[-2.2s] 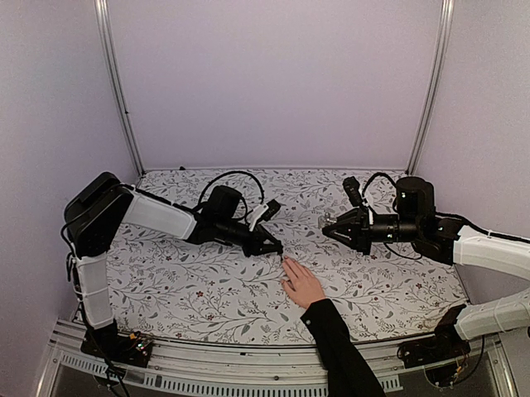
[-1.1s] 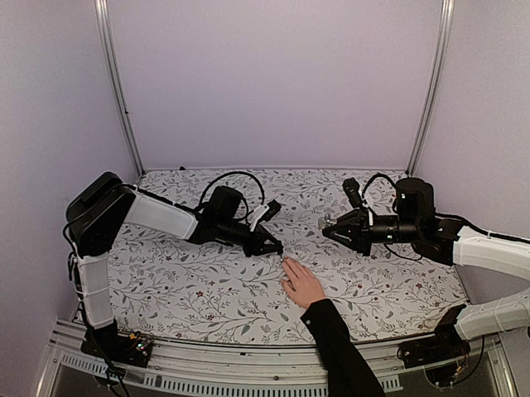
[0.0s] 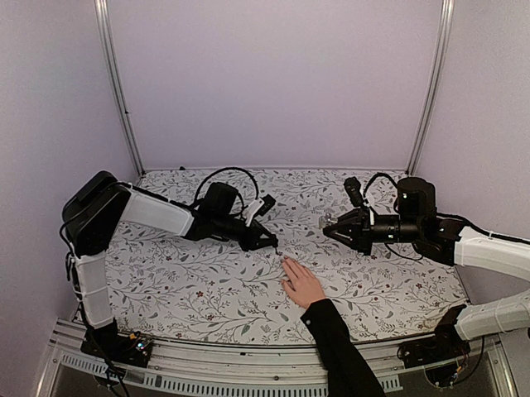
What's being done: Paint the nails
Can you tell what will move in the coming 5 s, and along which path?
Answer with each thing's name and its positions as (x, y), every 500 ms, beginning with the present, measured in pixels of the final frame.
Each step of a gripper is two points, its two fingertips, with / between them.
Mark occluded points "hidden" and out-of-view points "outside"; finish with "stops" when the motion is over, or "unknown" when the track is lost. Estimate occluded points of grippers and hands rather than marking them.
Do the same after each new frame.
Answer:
black nail polish brush cap: (275, 242) (272, 227) (274, 229) (276, 232) (279, 239) (280, 246) (280, 247) stops
robot's left gripper: (274, 239)/(275, 241) (270, 223)/(272, 226) (270, 221)/(272, 223) (275, 228)/(276, 230) (279, 238)/(280, 241) (280, 240)/(281, 242) (279, 245)/(280, 248) stops

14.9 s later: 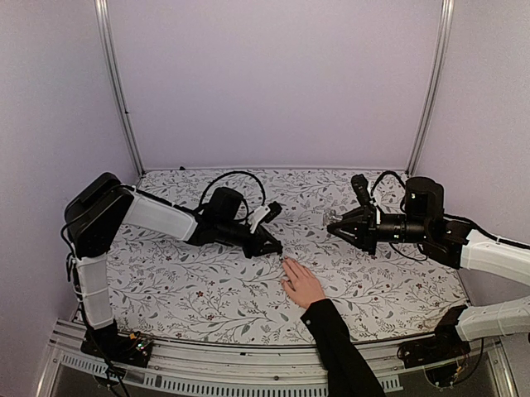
black nail polish brush cap: (280, 250) (279, 248) (277, 246) (276, 236) (280, 244) (280, 247) stops
robot's left gripper: (279, 246)/(281, 248) (278, 244)/(280, 246) (276, 241)/(278, 244) (275, 232)/(276, 234) (280, 240)/(281, 243) (280, 245)/(282, 248) stops

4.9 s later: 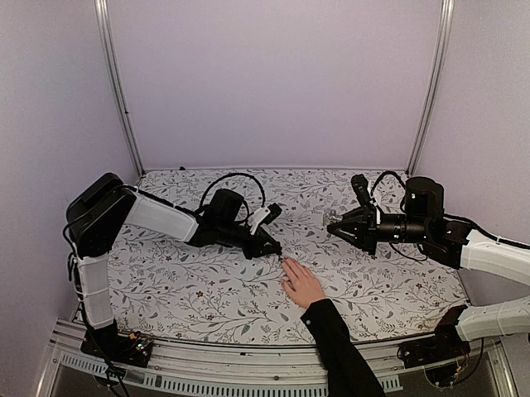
black nail polish brush cap: (278, 250) (273, 241) (266, 206) (261, 202) (286, 224) (293, 226) (294, 227) (294, 228) (294, 230) (296, 233) (298, 235)
clear glass nail polish bottle: (332, 218) (332, 218) (330, 216) (316, 223) (304, 241) (301, 248) stops
robot's left gripper: (277, 246)/(279, 248) (273, 239)/(275, 241) (263, 198)/(265, 201) (256, 194)/(256, 199) (284, 215)/(284, 222) (292, 220)/(292, 226) (292, 221)/(293, 228) (292, 223)/(292, 229) (292, 224)/(292, 230) (294, 228)/(294, 234) (297, 229)/(297, 235)
robot's right gripper: (329, 227)/(331, 223) (329, 227)/(331, 223) (329, 223)/(331, 219) (313, 232)/(315, 227) (301, 250)/(302, 244) (298, 257)/(299, 251) (298, 259)/(299, 253) (299, 257)/(299, 251) stops

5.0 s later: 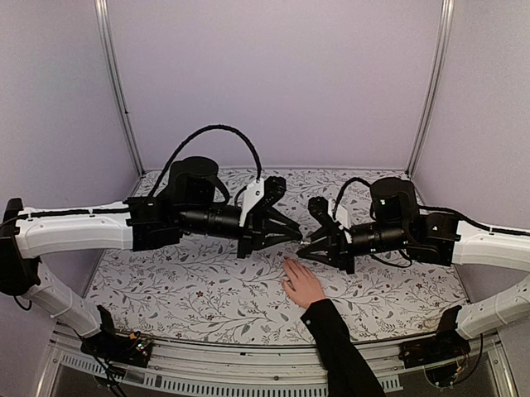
black nail polish brush cap: (298, 235) (300, 238) (301, 240) (306, 233) (310, 229) (309, 244) (306, 245) (305, 227) (306, 201) (301, 198) (301, 198)
clear glass nail polish bottle: (301, 246) (304, 249) (306, 250) (310, 243) (314, 239) (313, 255) (309, 256) (307, 241) (307, 215) (303, 213) (303, 213)
robot's left gripper: (297, 229)/(298, 235) (301, 234)/(301, 240) (302, 236)/(303, 241) (306, 229)/(307, 234) (310, 226)/(311, 231) (309, 243)/(308, 249) (309, 247)/(307, 256) (302, 250)/(298, 268) (283, 212)/(285, 230) (286, 187)/(294, 198) (295, 191)/(302, 199)
robot's right gripper: (299, 253)/(299, 247) (301, 256)/(302, 251) (302, 258)/(303, 252) (307, 250)/(309, 244) (310, 246)/(312, 241) (310, 264)/(310, 258) (307, 264)/(306, 258) (302, 251)/(302, 245) (303, 221)/(305, 215) (299, 219)/(302, 215) (298, 220)/(301, 216)

